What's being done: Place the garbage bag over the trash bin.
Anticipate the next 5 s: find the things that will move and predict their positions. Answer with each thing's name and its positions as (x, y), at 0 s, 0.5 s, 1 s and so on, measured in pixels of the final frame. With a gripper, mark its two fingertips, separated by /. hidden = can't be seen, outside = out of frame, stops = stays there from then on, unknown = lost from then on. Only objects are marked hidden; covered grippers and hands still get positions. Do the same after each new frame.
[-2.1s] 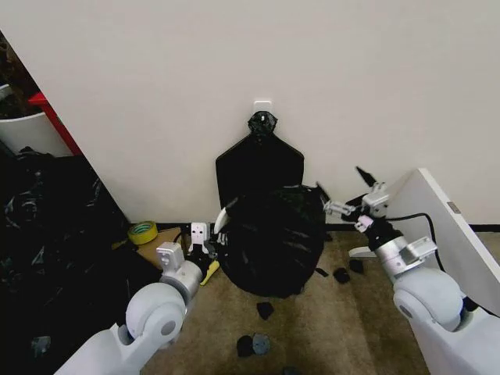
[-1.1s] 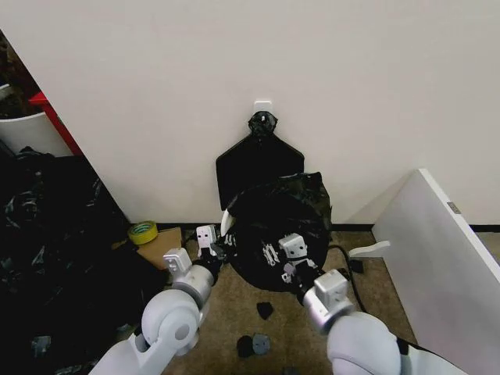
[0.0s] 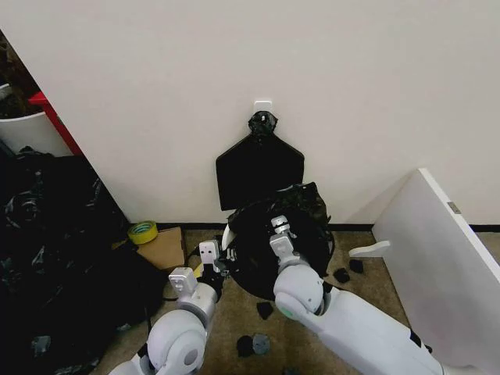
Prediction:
black garbage bag: (280, 239) (277, 240) (277, 236) (275, 234) (269, 232) (255, 227) (240, 222) (224, 216) (233, 260) (249, 274) (249, 272)
round white trash bin: (276, 244) (273, 242) (272, 238) (270, 236) (264, 235) (255, 230) (244, 224) (234, 219) (234, 262) (248, 280) (249, 278)
robot's left gripper: (237, 240)/(237, 240) (234, 232)/(234, 232) (234, 229)/(234, 229) (233, 229)/(234, 229) (228, 227)/(228, 227) (232, 245)/(232, 245) (219, 243)/(219, 242) (209, 244)/(209, 244) (204, 274)/(204, 274) (213, 289)/(220, 285) (192, 274)/(214, 262)
robot's right gripper: (286, 217)/(286, 217) (272, 235)/(271, 235) (271, 236)/(271, 236) (273, 227)/(273, 227) (248, 223)/(244, 226) (282, 183)/(258, 200) (281, 198)/(248, 231) (289, 202)/(261, 234) (291, 192)/(259, 217) stops

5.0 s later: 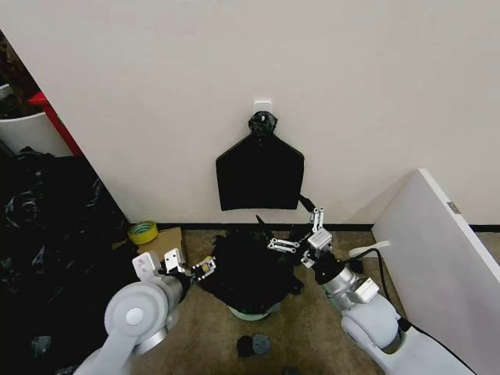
robot's left gripper: (192, 274)/(214, 262) (160, 220)/(190, 207) (131, 185)/(171, 179) (140, 214)/(177, 207) (136, 210)/(171, 201) (137, 212)/(174, 203) (136, 213)/(172, 203) (136, 211)/(172, 202) (180, 227)/(208, 225) (183, 227)/(212, 225) (143, 202)/(180, 196)
robot's right gripper: (293, 194)/(262, 217) (314, 187)/(280, 202) (363, 179)/(325, 186) (395, 200)/(353, 202) (401, 196)/(357, 198) (404, 198)/(360, 200) (398, 198)/(355, 200) (397, 197)/(353, 199) (385, 195)/(343, 199) (387, 191)/(345, 195) (393, 194)/(351, 197)

